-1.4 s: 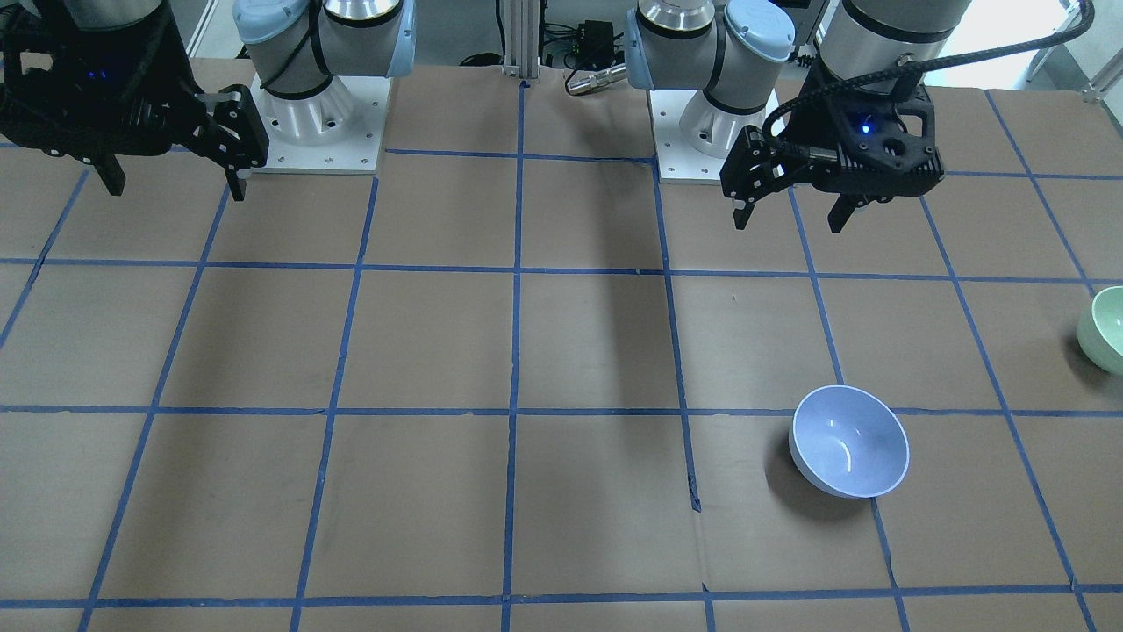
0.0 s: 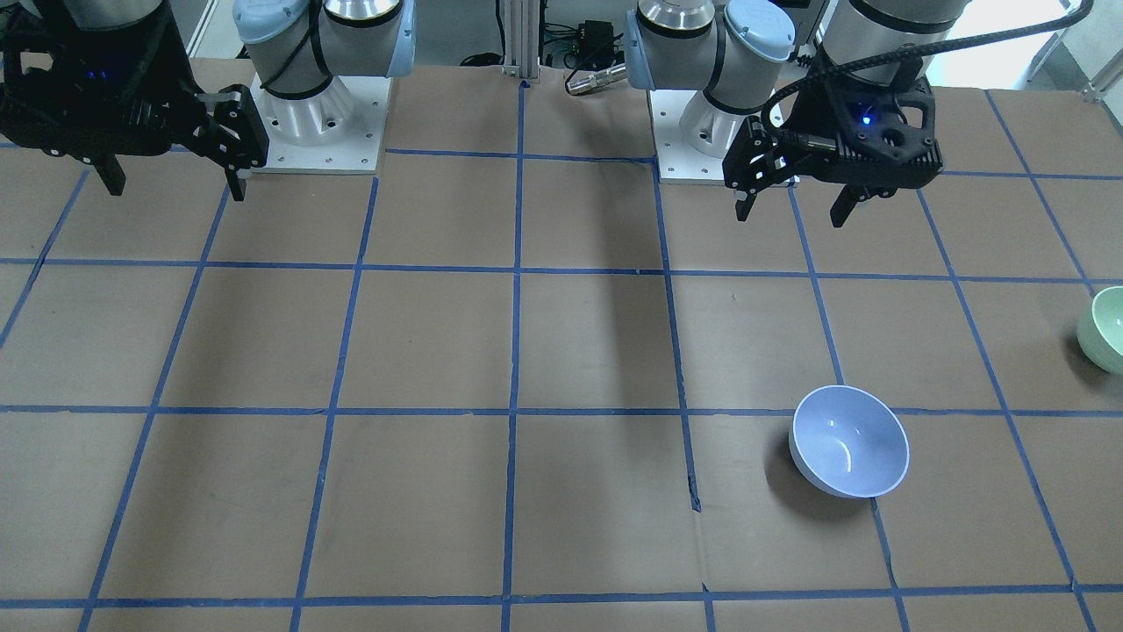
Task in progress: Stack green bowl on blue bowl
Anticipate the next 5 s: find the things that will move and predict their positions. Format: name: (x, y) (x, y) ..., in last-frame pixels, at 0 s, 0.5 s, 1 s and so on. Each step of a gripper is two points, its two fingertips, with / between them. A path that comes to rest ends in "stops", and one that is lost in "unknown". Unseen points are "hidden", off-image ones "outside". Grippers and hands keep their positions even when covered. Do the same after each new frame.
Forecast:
right gripper: (741, 219)/(835, 226) (834, 211)/(925, 230) (928, 203)/(1015, 234) (996, 187)/(1071, 230) (1041, 188)/(1098, 238) (1065, 209)/(1110, 260) (1077, 236)/(1115, 286) (1090, 264)/(1121, 312) (1092, 276)/(1119, 322) (1088, 278)/(1112, 321) (1086, 281)/(1105, 317)

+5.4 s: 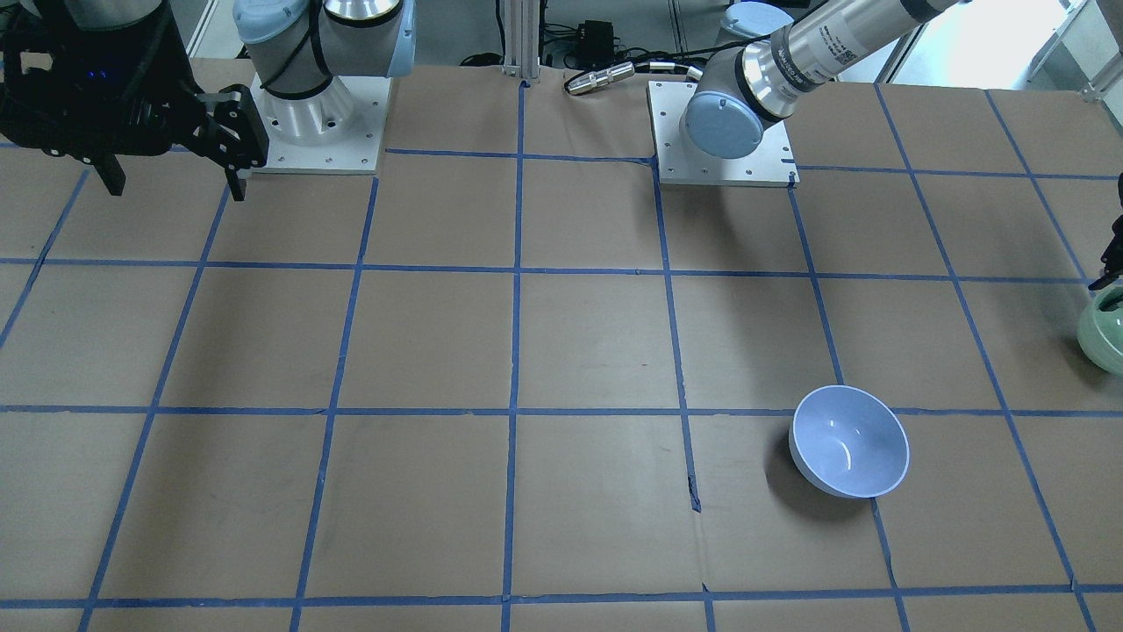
green bowl: (1120, 330) (1120, 329) (1120, 327) (1121, 325) (1121, 324) (1117, 354) (1109, 397) (1007, 413) (905, 430) (883, 428) (874, 424)
right gripper: (1090, 288)/(1100, 309) (1093, 290)/(1101, 305) (1096, 293)/(1102, 301) outside outside outside (1084, 348)/(1091, 356) (980, 359)/(986, 368) (876, 370)/(881, 379) (855, 372)/(860, 381) (848, 370)/(853, 378)

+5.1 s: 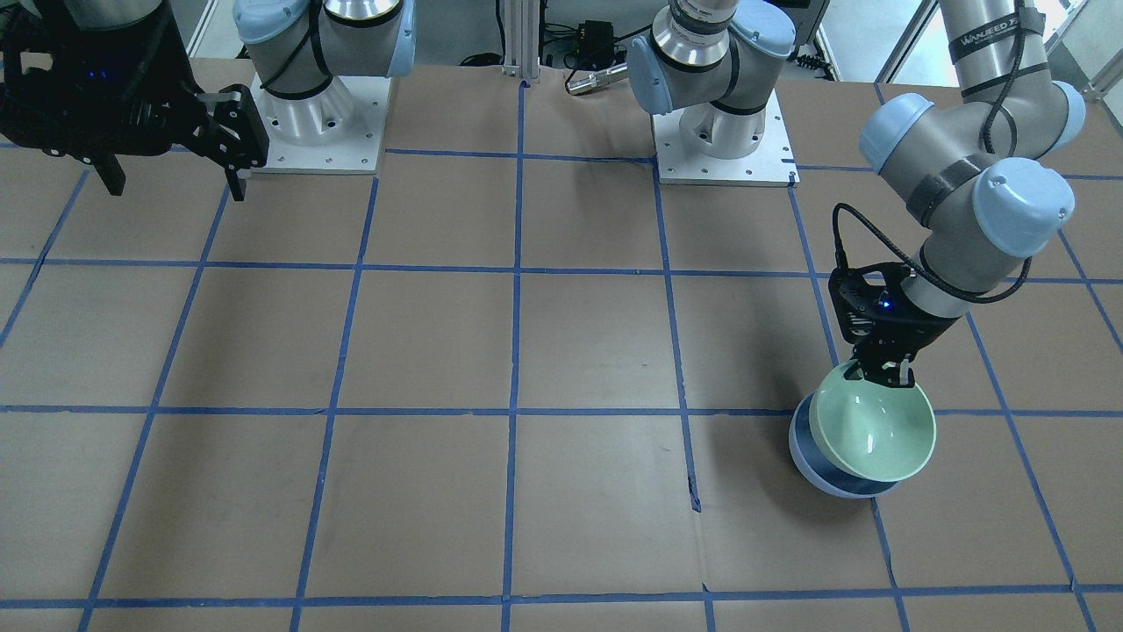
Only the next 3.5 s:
right gripper: (846, 369)/(851, 377) (848, 343)/(868, 385) (825, 304)/(863, 374) (776, 276)/(834, 342) (742, 257)/(824, 303) (725, 241)/(820, 269) (727, 227)/(821, 241) (728, 214)/(821, 218)

